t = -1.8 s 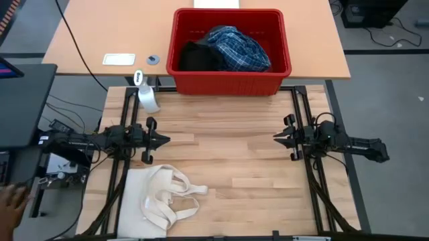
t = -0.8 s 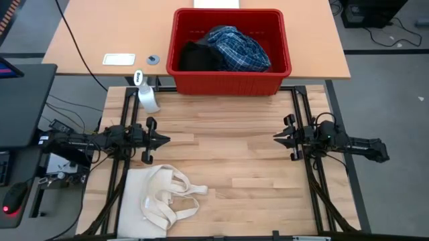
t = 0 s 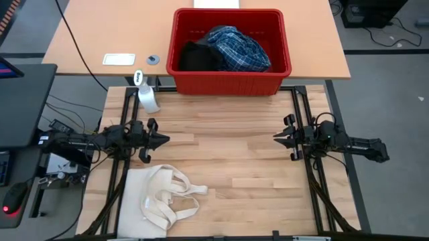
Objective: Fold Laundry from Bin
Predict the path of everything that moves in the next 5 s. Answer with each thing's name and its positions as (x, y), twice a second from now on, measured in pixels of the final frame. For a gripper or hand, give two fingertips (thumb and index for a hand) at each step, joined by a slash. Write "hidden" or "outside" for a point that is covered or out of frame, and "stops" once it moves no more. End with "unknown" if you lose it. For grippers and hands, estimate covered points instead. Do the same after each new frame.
blue plaid pants: (239, 51) (239, 51) (239, 51) (239, 51) (239, 51) (239, 51) (239, 51) (239, 51) (238, 51) (235, 48) (223, 60)
hand: outside outside outside outside outside outside outside (242, 212)/(261, 180) (247, 205)/(265, 179) (258, 226)/(273, 200) outside
robot's left gripper: (170, 139)/(170, 140) (170, 138)/(169, 140) (159, 124)/(159, 126) (161, 104)/(162, 105) (187, 94)/(188, 95) (195, 80)/(196, 82) (196, 74)/(197, 75) (197, 76)/(198, 77) (198, 78)/(199, 80) (196, 76)/(197, 78) (191, 85)/(192, 87)
robot's right gripper: (273, 139)/(273, 136) (277, 137)/(276, 134) (299, 110)/(299, 107) (305, 93)/(306, 91) (265, 75)/(267, 73) (254, 45)/(256, 43) (237, 47)/(240, 42) (222, 50)/(229, 39) (228, 53)/(233, 45) (232, 36)/(233, 35) (238, 48)/(238, 47)

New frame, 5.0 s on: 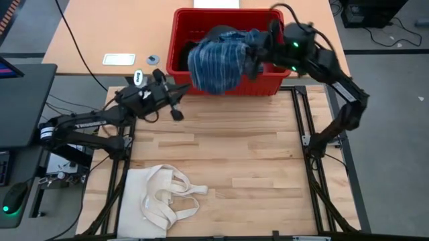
blue plaid pants: (223, 60) (225, 83) (227, 107) (227, 109) (228, 106) (228, 103) (228, 102) (228, 101) (227, 102) (225, 102) (229, 116)
robot's left gripper: (191, 85)/(192, 87) (177, 112)/(177, 114) (189, 146)/(189, 147) (200, 142)/(198, 145) (202, 127)/(200, 131) (203, 128)/(202, 128) (202, 145)/(201, 145) (207, 125)/(205, 126) (207, 122)/(203, 123) (205, 127)/(203, 125) (197, 151)/(198, 145)
robot's right gripper: (238, 48)/(238, 47) (237, 102)/(237, 101) (243, 109)/(243, 108) (243, 98)/(243, 97) (242, 95)/(243, 94) (242, 95)/(243, 94) (242, 93)/(242, 93) (242, 93)/(242, 93) (241, 93)/(241, 93) (240, 100)/(241, 99) (258, 128)/(258, 127)

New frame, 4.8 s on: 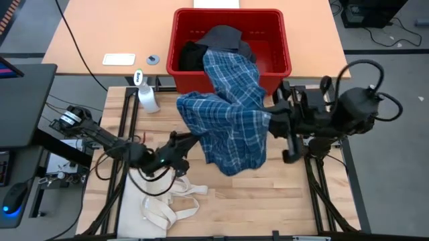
blue plaid pants: (229, 115) (230, 118) (228, 122) (225, 122) (224, 113) (223, 106) (221, 106) (219, 106) (218, 103) (217, 100) (218, 99)
robot's left gripper: (199, 138)/(198, 134) (199, 148)/(200, 142) (202, 150)/(204, 142) (201, 153)/(204, 150) (203, 148)/(204, 148) (199, 139)/(199, 140) (191, 124)/(191, 125) (200, 129)/(200, 129) (203, 107)/(203, 107) (199, 93)/(199, 93) (199, 92)/(199, 92)
robot's right gripper: (251, 117)/(251, 116) (255, 122)/(255, 121) (244, 125)/(243, 123) (245, 100)/(245, 99) (248, 87)/(249, 86) (243, 99)/(244, 98) (239, 124)/(242, 114) (236, 148)/(237, 135) (237, 150)/(240, 140) (219, 150)/(221, 140) (205, 146)/(206, 134)

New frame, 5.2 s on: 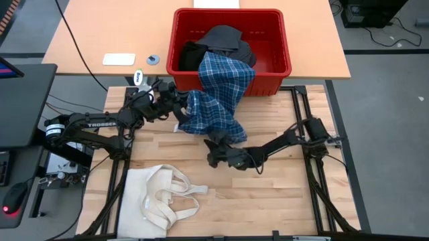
blue plaid pants: (218, 98) (219, 97) (217, 104) (215, 109) (217, 110) (218, 112) (218, 121) (217, 150) (215, 183) (218, 182) (218, 122)
robot's left gripper: (198, 91)/(198, 91) (198, 93)/(198, 93) (193, 92)/(193, 93) (177, 107)/(177, 107) (178, 102)/(178, 103) (163, 87)/(163, 88) (137, 94)/(137, 95) (135, 165)/(134, 166) outside (71, 224)/(73, 225) (125, 58)/(125, 59)
robot's right gripper: (204, 138)/(205, 128) (208, 121)/(212, 116) (216, 143)/(216, 142) (238, 128)/(239, 127) (253, 121)/(253, 121) (280, 126)/(281, 125) (316, 151)/(317, 151) (303, 211)/(304, 210) outside (373, 236)/(374, 236) (338, 76)/(339, 76)

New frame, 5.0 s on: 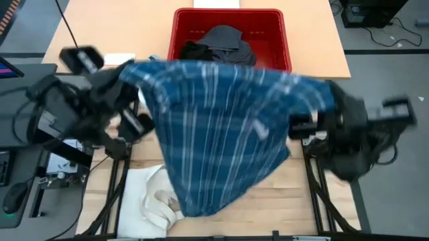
blue plaid pants: (218, 122) (211, 98) (206, 115) (201, 132) (201, 146) (203, 158) (204, 165) stops
robot's left gripper: (125, 58)/(125, 59) (148, 45)/(148, 46) (175, 98)/(175, 99) (171, 77)/(171, 77) (177, 95)/(178, 95) (190, 116)/(190, 117) (193, 149)/(193, 150) (207, 169)/(207, 170) (205, 177)/(203, 184) (188, 178)/(182, 191) (184, 169)/(180, 181)
robot's right gripper: (338, 76)/(339, 76) (297, 27)/(298, 26) (239, 35)/(247, 28) (232, 63)/(239, 48) (248, 88)/(252, 74) (223, 102)/(224, 89) (236, 129)/(235, 118) (246, 145)/(244, 134) (241, 154)/(241, 143) (229, 178)/(227, 167) (231, 188)/(229, 178)

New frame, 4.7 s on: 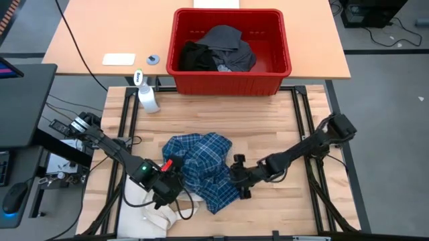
blue plaid pants: (204, 168) (209, 166) (225, 161) (225, 160) (227, 157) (230, 155) (234, 150) (234, 149) (229, 147) (229, 145) (225, 143)
robot's left gripper: (181, 172)/(177, 185) (188, 163)/(184, 175) (186, 150)/(184, 162) (191, 145)/(189, 156) (185, 148)/(185, 160) (188, 148)/(188, 160) (192, 144)/(192, 155) (187, 143)/(189, 154) (180, 140)/(182, 150) (176, 139)/(179, 150) (173, 138)/(175, 148)
robot's right gripper: (228, 185)/(227, 174) (241, 178)/(241, 168) (271, 156)/(273, 147) (248, 164)/(250, 155) (275, 152)/(279, 144) (255, 147)/(259, 139) (251, 146)/(254, 139) (270, 132)/(276, 125) (253, 135)/(257, 128) (277, 128)/(283, 123) (253, 135)/(257, 128)

